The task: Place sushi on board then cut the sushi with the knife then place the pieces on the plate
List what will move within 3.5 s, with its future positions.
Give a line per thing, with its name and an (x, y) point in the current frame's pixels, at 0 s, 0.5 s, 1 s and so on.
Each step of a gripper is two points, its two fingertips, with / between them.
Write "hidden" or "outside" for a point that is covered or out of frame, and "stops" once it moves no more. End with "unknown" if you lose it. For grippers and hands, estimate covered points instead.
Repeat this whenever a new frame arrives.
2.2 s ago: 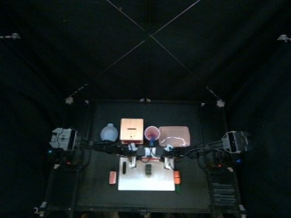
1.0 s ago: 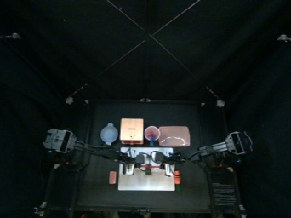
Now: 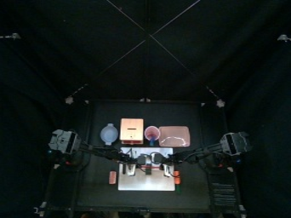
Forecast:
red knife: (150, 167) (150, 167) (150, 168) (150, 169) (150, 169) (150, 170) (149, 171) (149, 173)
right gripper: (163, 169)/(163, 167) (163, 169)/(163, 167) (163, 169)/(163, 167) (164, 170)/(164, 168) (164, 171)/(164, 169) (164, 171)/(164, 169) (163, 172)/(163, 170) (163, 175)/(163, 173)

